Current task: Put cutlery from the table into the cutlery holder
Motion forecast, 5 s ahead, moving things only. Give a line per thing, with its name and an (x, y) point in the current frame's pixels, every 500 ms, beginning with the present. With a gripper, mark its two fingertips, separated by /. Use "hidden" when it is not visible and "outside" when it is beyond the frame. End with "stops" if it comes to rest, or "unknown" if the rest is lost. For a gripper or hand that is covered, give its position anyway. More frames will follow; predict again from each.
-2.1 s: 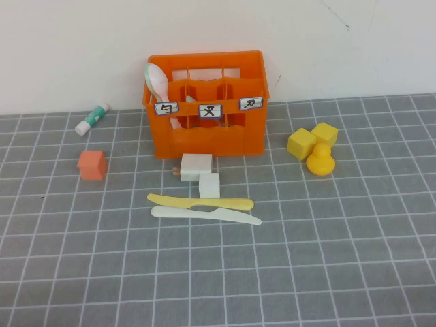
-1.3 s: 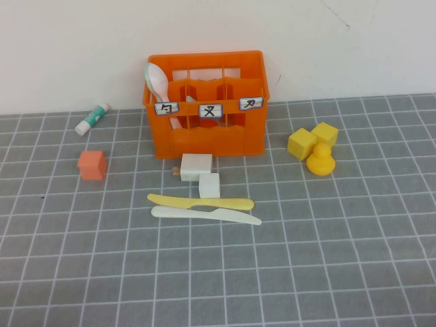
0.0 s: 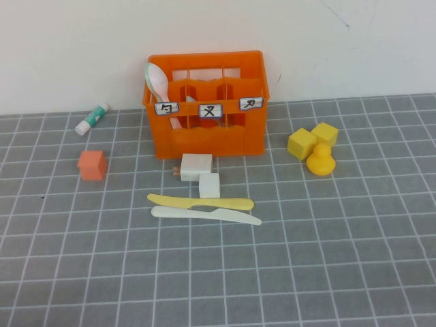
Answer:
white plastic knife: (206, 215) (206, 215) (206, 215) (206, 216) (206, 216) (206, 217) (189, 208) (143, 170) (211, 75) (250, 34) (251, 62)
robot's right gripper: outside outside (426, 222)/(426, 222) (291, 211)/(292, 192) (222, 220)/(222, 199) (197, 230)/(197, 210) (190, 222)/(192, 216) (135, 176)/(140, 170) (216, 39)/(225, 36) (257, 6)/(266, 5) (254, 32)/(270, 29)

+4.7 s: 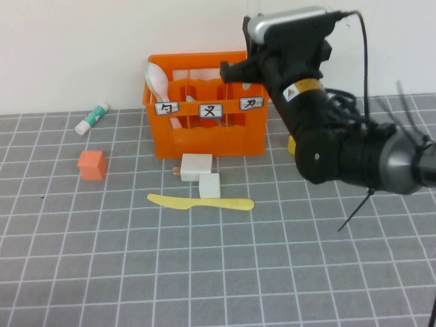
white plastic knife: (251, 36) (251, 80) (252, 96) stops
yellow plastic knife: (201, 202) (201, 202) (201, 202) (201, 202) (201, 202) (201, 202) (181, 226) (112, 201) (126, 105) (203, 51) (248, 60)
robot's right gripper: (250, 24)/(258, 23) (250, 35)/(270, 31) (234, 94)/(247, 82) (234, 191)/(237, 176) (224, 217)/(229, 200) (227, 205)/(232, 187) (222, 226)/(223, 216) (138, 231)/(143, 220) (131, 150)/(142, 143) (227, 29)/(240, 25) (235, 61)/(245, 58)

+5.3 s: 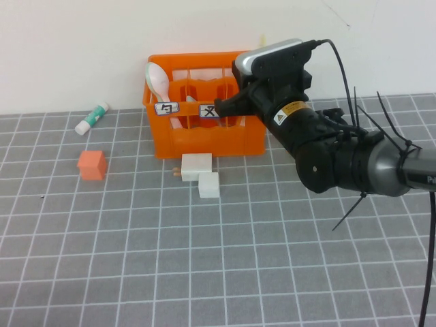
robot's right gripper: (237, 66)/(239, 65) (234, 35)/(239, 33) (329, 48)/(329, 48) (416, 136)/(416, 136) outside outside outside outside outside outside outside

